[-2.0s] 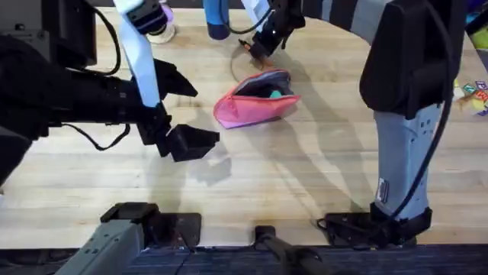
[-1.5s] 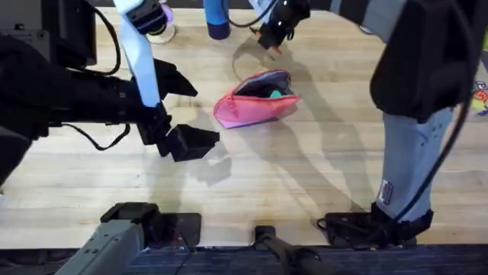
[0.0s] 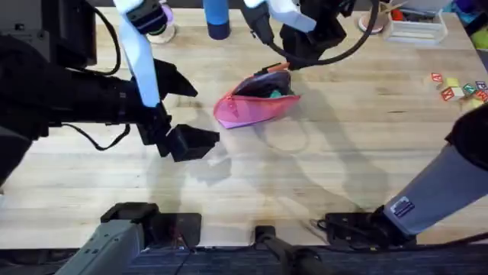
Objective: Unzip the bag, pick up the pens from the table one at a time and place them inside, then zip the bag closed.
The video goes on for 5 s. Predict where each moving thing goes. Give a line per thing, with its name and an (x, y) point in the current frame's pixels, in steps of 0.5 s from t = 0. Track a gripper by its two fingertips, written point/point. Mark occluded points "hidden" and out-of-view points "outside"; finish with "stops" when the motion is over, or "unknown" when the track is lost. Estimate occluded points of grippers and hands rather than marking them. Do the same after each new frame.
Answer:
orange pen: (273, 69) (269, 78) (264, 88) (261, 95) (261, 96) (261, 96) (261, 96) (261, 96) (261, 96) (261, 96) hidden
robot's left gripper: (198, 94)/(218, 131) (198, 94)/(218, 131) (198, 94)/(218, 131) (198, 94)/(218, 131) (198, 94)/(218, 131) (199, 96)/(216, 135) (192, 103)/(208, 140) (190, 104)/(206, 138) (194, 109)/(208, 139) stops
robot's right gripper: (287, 64)/(287, 64) (275, 82)/(275, 82) (253, 91)/(253, 91) (259, 105)/(243, 80) (261, 104)/(243, 75) (265, 91)/(249, 56) (263, 87)/(251, 51) (251, 92)/(261, 64) (227, 109)/(258, 93) (218, 102)/(256, 96) (244, 73)/(290, 65)

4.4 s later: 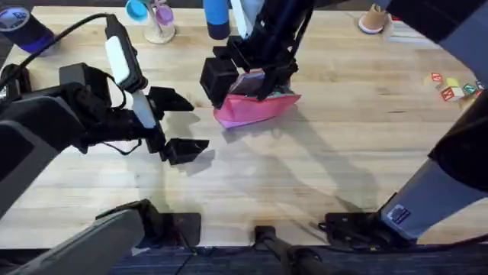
robot's right gripper: (219, 103)/(256, 96) (235, 83)/(278, 76) (254, 76)/(298, 66) (228, 119)/(266, 105) (220, 116)/(257, 102) (210, 113)/(246, 100) (201, 109)/(236, 97) (208, 107)/(229, 100) (220, 101)/(226, 99) (224, 100)/(224, 100) (226, 97)/(226, 97)

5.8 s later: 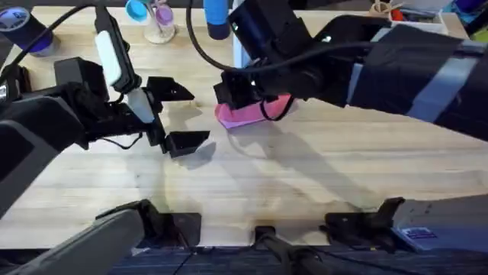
robot's left gripper: (194, 98)/(208, 130) (212, 91)/(221, 124) (221, 89)/(228, 120) (228, 99)/(230, 109) (229, 104)/(229, 104) (229, 104)/(229, 104) (230, 104)/(230, 104) (230, 105)/(230, 105) (229, 104)/(229, 105) (229, 104)/(229, 105) (226, 88)/(233, 122)
robot's right gripper: (225, 93)/(225, 93) (225, 93)/(225, 93) (225, 93)/(225, 93) (224, 92)/(224, 92) (228, 92)/(228, 92) (273, 67)/(273, 67) (302, 66)/(302, 66) (310, 83)/(310, 83) (322, 80)/(322, 80) (297, 48)/(328, 44) (291, 50)/(325, 45)

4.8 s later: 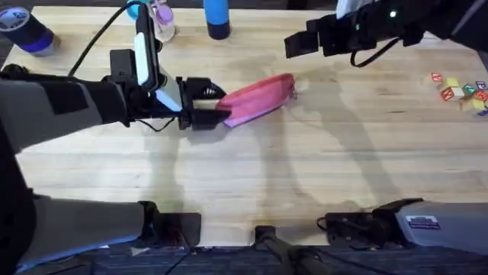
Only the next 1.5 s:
robot's left gripper: (228, 99)/(230, 110) (226, 88)/(233, 122) (211, 74)/(228, 103) (175, 84)/(208, 100)
robot's right gripper: (291, 50)/(325, 45) (291, 50)/(325, 45) (292, 56)/(326, 49) (300, 59)/(334, 51)

